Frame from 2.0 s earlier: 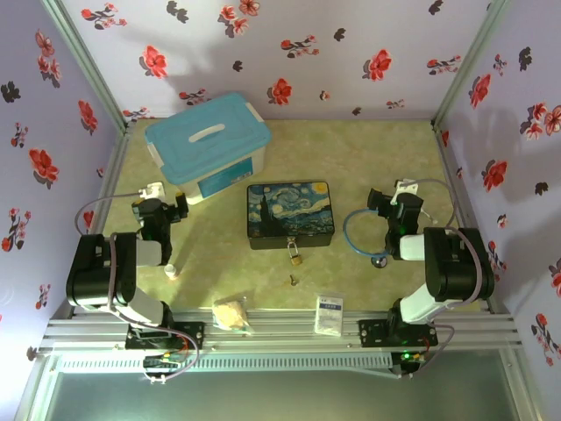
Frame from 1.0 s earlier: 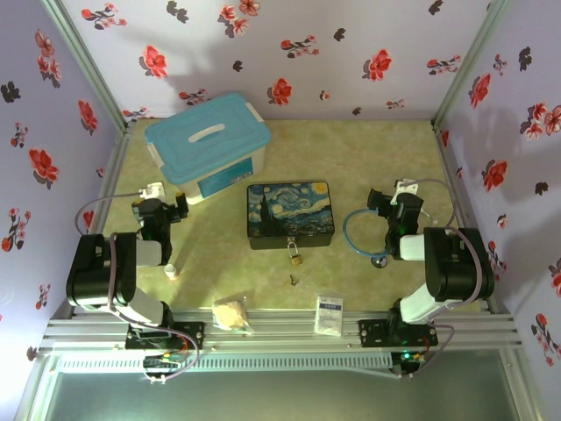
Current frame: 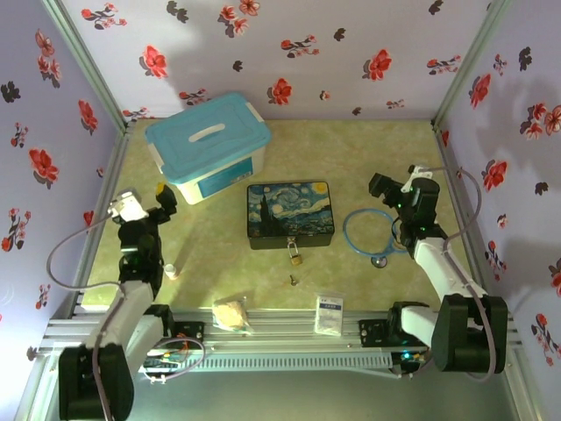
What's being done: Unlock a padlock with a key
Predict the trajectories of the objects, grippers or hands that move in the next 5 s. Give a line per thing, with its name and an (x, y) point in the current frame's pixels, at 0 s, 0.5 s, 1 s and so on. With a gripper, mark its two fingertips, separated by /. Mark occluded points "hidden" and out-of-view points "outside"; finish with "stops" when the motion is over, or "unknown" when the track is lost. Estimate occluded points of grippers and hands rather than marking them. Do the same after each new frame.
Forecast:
robot's left gripper: (126, 197)/(156, 183) (171, 202)/(194, 193) (237, 228)/(262, 226) (247, 242)/(272, 240) (241, 249)/(266, 245) (241, 251)/(265, 245) (252, 255)/(275, 251) (258, 255)/(276, 247) (267, 256)/(272, 236) (275, 250)/(273, 230) (278, 244)/(273, 228)
robot's right gripper: (379, 175)/(406, 185) (334, 199)/(360, 202) (303, 246)/(324, 240) (286, 280)/(303, 272) (286, 283)/(296, 279) (291, 281)/(295, 279) (297, 278)/(297, 278) (298, 272)/(298, 271) (290, 243)/(290, 243) (275, 234)/(276, 234) (270, 241)/(271, 241)

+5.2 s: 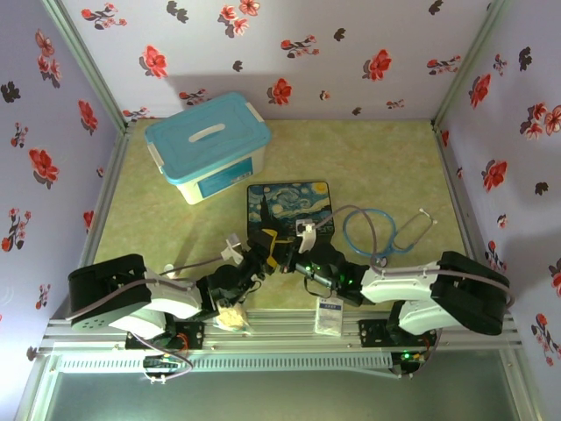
robot's left gripper: (276, 243)/(272, 230) (274, 240)/(273, 234) (274, 240)/(274, 237) (275, 240)/(275, 240) (275, 226)/(275, 226) (287, 227)/(287, 227) (291, 224)/(291, 224) (291, 224)/(291, 224) (288, 224)/(288, 224) (280, 222)/(284, 222) (282, 221)/(284, 221)
robot's right gripper: (271, 242)/(271, 242) (275, 243)/(276, 242) (279, 244)/(279, 244) (282, 245)/(283, 245) (299, 230)/(313, 227) (291, 244)/(293, 238) (290, 243)/(291, 237) (290, 240)/(291, 237) (290, 239)/(290, 238) stops

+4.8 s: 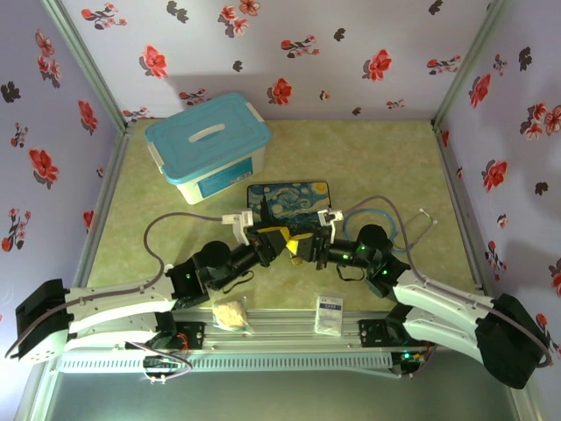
small metal key: (286, 242) (284, 242) (284, 243) (283, 242) (282, 239) (284, 239) (286, 239) hidden hidden (328, 247) (327, 250)
robot's left gripper: (280, 225)/(285, 225) (282, 223)/(282, 223) (283, 224)/(284, 224) (280, 225)/(280, 225) (278, 221)/(278, 221) (278, 221)/(278, 221) (263, 221)/(280, 220) (273, 235)/(295, 236) (283, 247)/(303, 248) (289, 249)/(302, 249) (296, 252)/(302, 252)
robot's right gripper: (288, 240)/(288, 240) (288, 243)/(288, 242) (287, 242)/(287, 242) (285, 243)/(291, 231) (281, 239)/(282, 234) (282, 237)/(282, 236) (283, 238)/(283, 238) (312, 245)/(313, 245) (326, 247)/(327, 247) (329, 247)/(330, 247) (330, 250)/(331, 250)

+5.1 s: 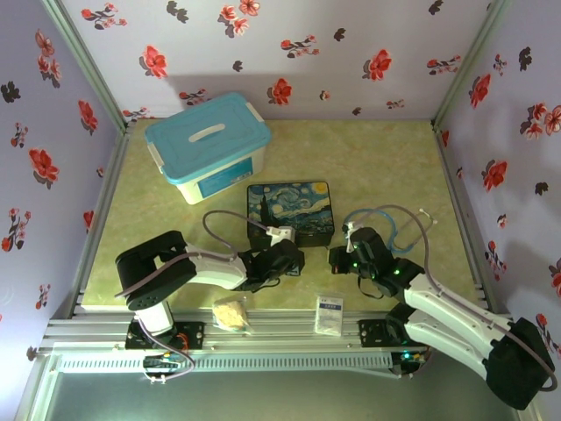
small metal key: (327, 250) (317, 255) (307, 261) (304, 261) (302, 262) (300, 259) (302, 253) (303, 249) (302, 245) (300, 240) (303, 239)
brass padlock: hidden (294, 251) (293, 249) (293, 245) (292, 242) (293, 236) (293, 234) (293, 231) (292, 229) stops
robot's left gripper: (296, 252)/(302, 252) (297, 252)/(299, 252) (297, 248)/(299, 247) (297, 245)/(299, 244) (295, 242)/(297, 241) (297, 236)/(298, 235) (297, 234)/(299, 233) (297, 231)/(298, 230) (298, 231)/(299, 230) (297, 226)/(298, 225) (298, 225)/(299, 223)
robot's right gripper: (329, 251)/(330, 251) (320, 259)/(320, 259) (310, 264)/(310, 265) (306, 262)/(306, 262) (305, 263)/(305, 263) (302, 260)/(302, 260) (305, 254)/(305, 254) (306, 248)/(306, 248) (305, 247)/(306, 248) (303, 242)/(303, 242) (306, 241)/(306, 241)

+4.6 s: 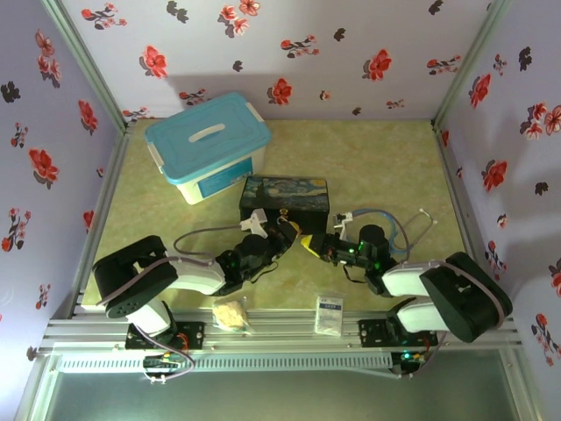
small metal key: (300, 239) (304, 239) (306, 239) (306, 242) (306, 244) (306, 243) (306, 242) (306, 244) (305, 244) (304, 246) (305, 253)
brass padlock: (291, 226) (294, 226) (296, 225) (297, 229) (296, 232) (297, 233) (297, 233) (297, 235) (296, 235) (296, 237) (297, 243)
robot's left gripper: (295, 224)/(296, 223) (300, 225)/(301, 224) (300, 224)/(301, 223) (301, 229)/(303, 227) (303, 232)/(304, 231) (303, 234)/(305, 233) (303, 233)/(304, 231) (300, 232)/(301, 231) (302, 236)/(303, 234) (300, 233)/(301, 232) (300, 243)/(301, 241)
robot's right gripper: (302, 240)/(302, 240) (308, 241)/(308, 241) (307, 240)/(307, 240) (308, 243)/(308, 244) (311, 245)/(311, 246) (313, 246)/(314, 246) (309, 241)/(309, 242) (306, 241)/(306, 242) (308, 244)/(309, 245) (307, 241)/(308, 242) (317, 241)/(320, 243)

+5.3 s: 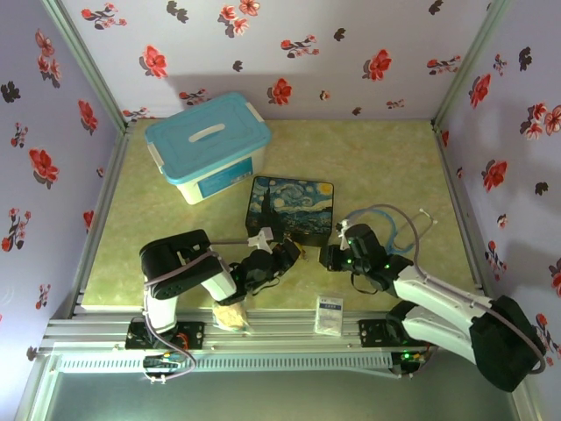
robot's right gripper: (319, 252)/(323, 252) (309, 260)/(317, 256) (303, 262)/(310, 257) (302, 262)/(306, 259) (304, 260)/(304, 259) (300, 261)/(302, 260) (309, 264)/(317, 257) (303, 262)/(311, 252) (296, 265)/(306, 254) (299, 268)/(307, 256) (298, 257)/(301, 254)

